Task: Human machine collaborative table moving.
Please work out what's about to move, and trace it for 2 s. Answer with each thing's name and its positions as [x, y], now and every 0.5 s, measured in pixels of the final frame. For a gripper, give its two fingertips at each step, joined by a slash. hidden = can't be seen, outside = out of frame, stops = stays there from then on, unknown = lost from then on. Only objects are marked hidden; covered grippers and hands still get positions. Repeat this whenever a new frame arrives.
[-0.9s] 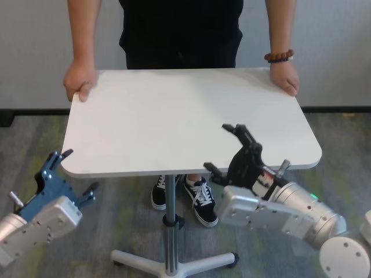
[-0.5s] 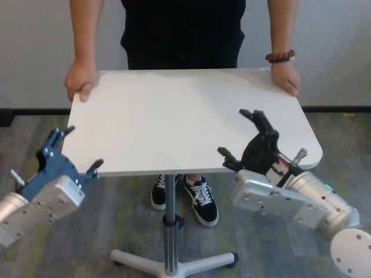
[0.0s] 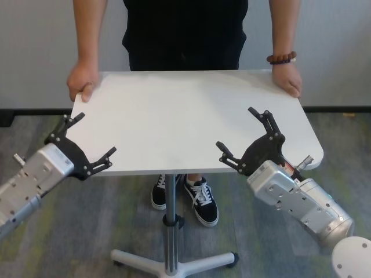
robot's right gripper: [217, 139]/[247, 106] [218, 136]/[254, 107] [220, 135]/[259, 108] stops

